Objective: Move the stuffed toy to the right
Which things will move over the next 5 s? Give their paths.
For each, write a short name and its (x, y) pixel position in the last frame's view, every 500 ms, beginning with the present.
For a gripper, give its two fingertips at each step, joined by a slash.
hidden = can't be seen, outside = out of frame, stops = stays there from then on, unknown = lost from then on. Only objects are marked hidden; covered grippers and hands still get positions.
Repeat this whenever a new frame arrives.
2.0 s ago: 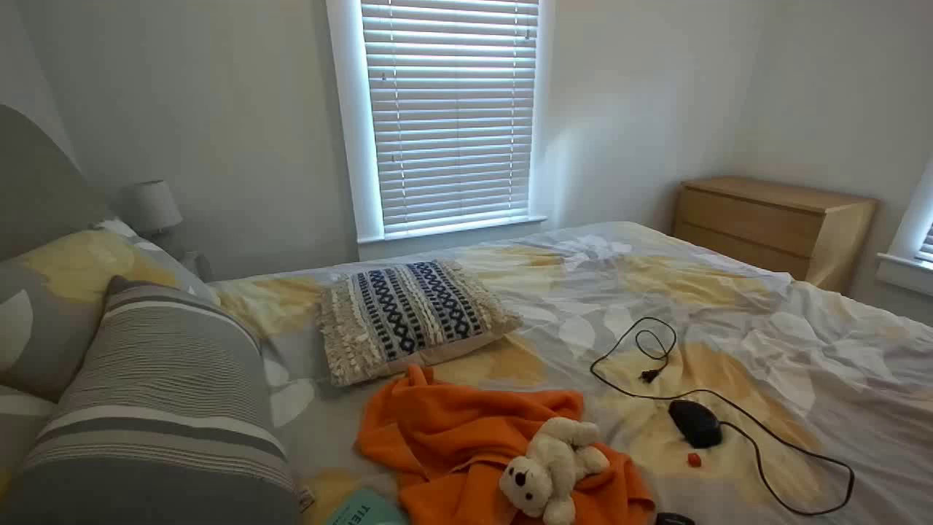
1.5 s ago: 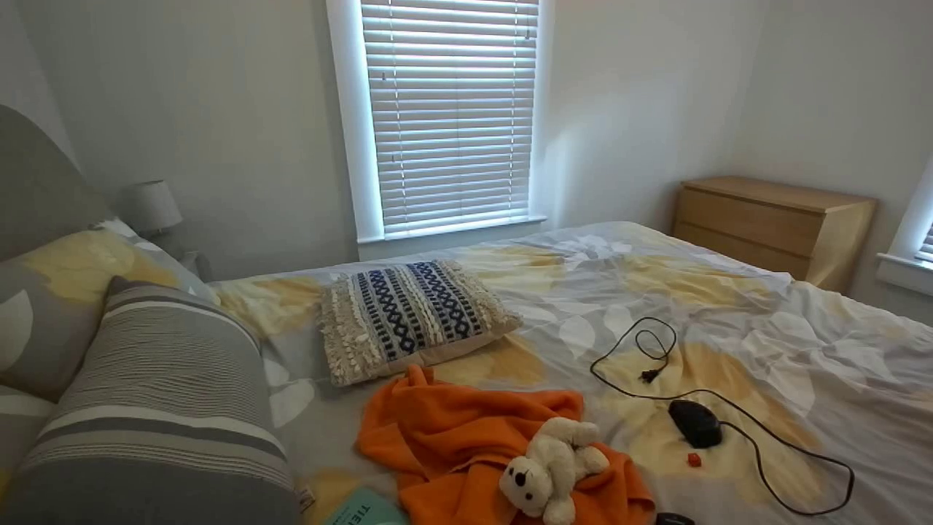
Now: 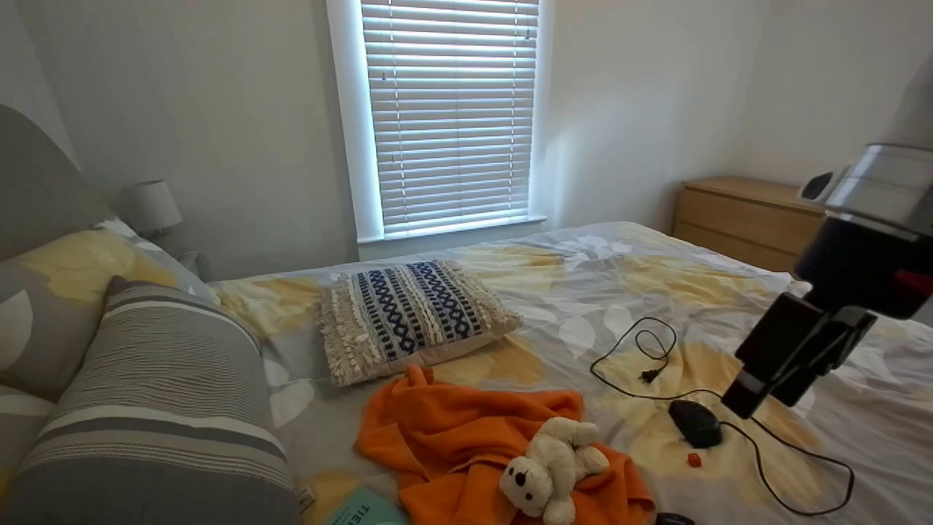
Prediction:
gripper: (778, 400)/(737, 412) (704, 431)/(644, 432) (680, 434)/(622, 435) (670, 428)/(616, 438) (626, 430)/(582, 452) (596, 430)/(555, 451) (576, 436)/(541, 455) (564, 445)/(532, 462) (560, 446)/(532, 460) (544, 446)/(538, 450) (542, 439)/(533, 443)

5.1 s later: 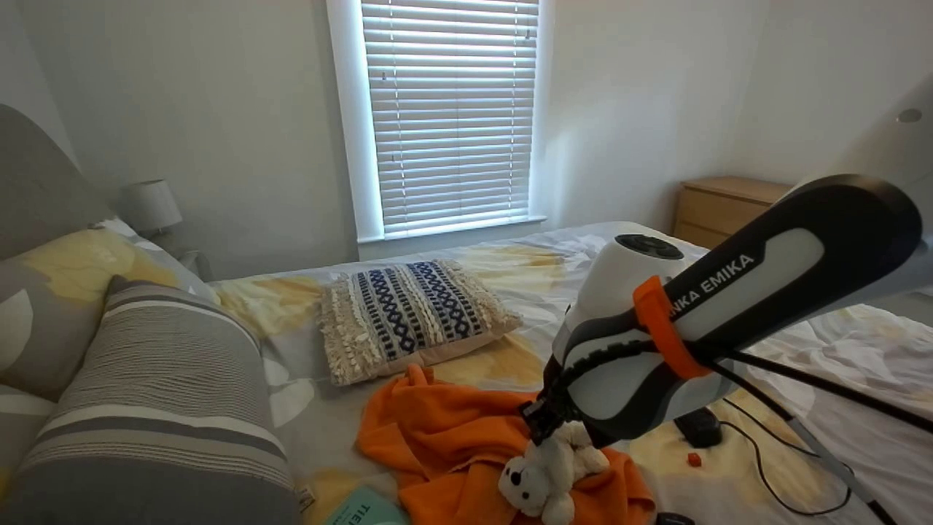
white teddy bear: (553, 468) (553, 468) (553, 468) (551, 471) (552, 471) (553, 461) (585, 440) (646, 416) (715, 397) (759, 380) (760, 365)
gripper: (540, 437)/(533, 440) (541, 437)/(534, 440) (561, 432)/(529, 443) (558, 448)/(526, 459) (551, 461)/(541, 465) (548, 451)/(545, 452) (565, 427)/(562, 428) (643, 399)/(639, 399) (757, 365)/(753, 365) (766, 361)/(762, 361) (764, 352)/(760, 352)

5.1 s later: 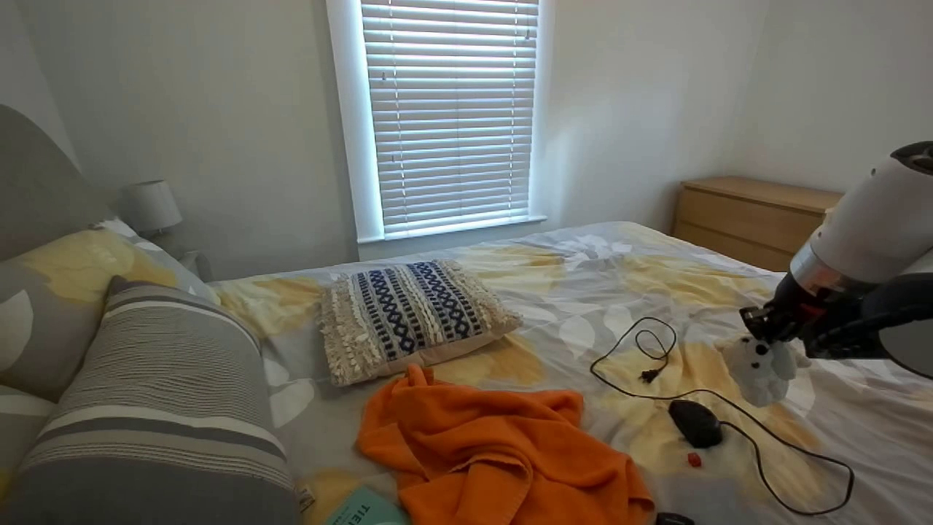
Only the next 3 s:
white teddy bear: (760, 363) (728, 363) (695, 361) (675, 366) (657, 373) (647, 374) (646, 373)
gripper: (763, 347)/(760, 347) (741, 346)/(738, 346) (702, 349)/(699, 349) (681, 353)/(678, 352) (669, 367)/(662, 366) (700, 358)/(665, 359) (693, 313)/(648, 318)

